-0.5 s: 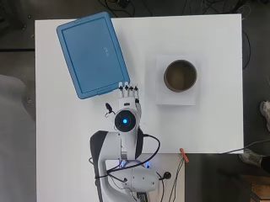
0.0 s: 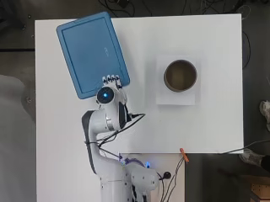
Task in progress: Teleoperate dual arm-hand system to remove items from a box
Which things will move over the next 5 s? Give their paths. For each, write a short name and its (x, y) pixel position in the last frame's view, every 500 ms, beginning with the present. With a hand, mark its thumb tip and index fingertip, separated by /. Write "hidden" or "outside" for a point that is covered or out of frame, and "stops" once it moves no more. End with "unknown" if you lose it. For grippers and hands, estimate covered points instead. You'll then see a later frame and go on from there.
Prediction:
blue plastic lid: (93, 55) (94, 54) (94, 53) (84, 45) (68, 33) (48, 77) (57, 112) (63, 124) stops
five-fingered robot hand: (100, 97)/(104, 77) (100, 92)/(102, 76) (100, 88)/(100, 76) (86, 76)/(84, 68) (67, 54)/(62, 47) (43, 86)/(34, 77) (45, 111)/(36, 105) (57, 107)/(51, 101) (72, 87)/(70, 78) (87, 67)/(88, 54) (95, 62)/(97, 49)

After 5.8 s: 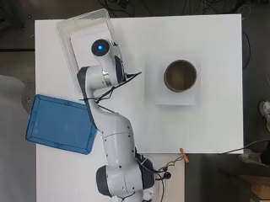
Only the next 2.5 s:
five-fingered robot hand: (104, 59)/(106, 47) (149, 60)/(153, 50) (138, 62)/(143, 51) (147, 65)/(163, 51) (148, 63)/(171, 45) (134, 58)/(155, 37)

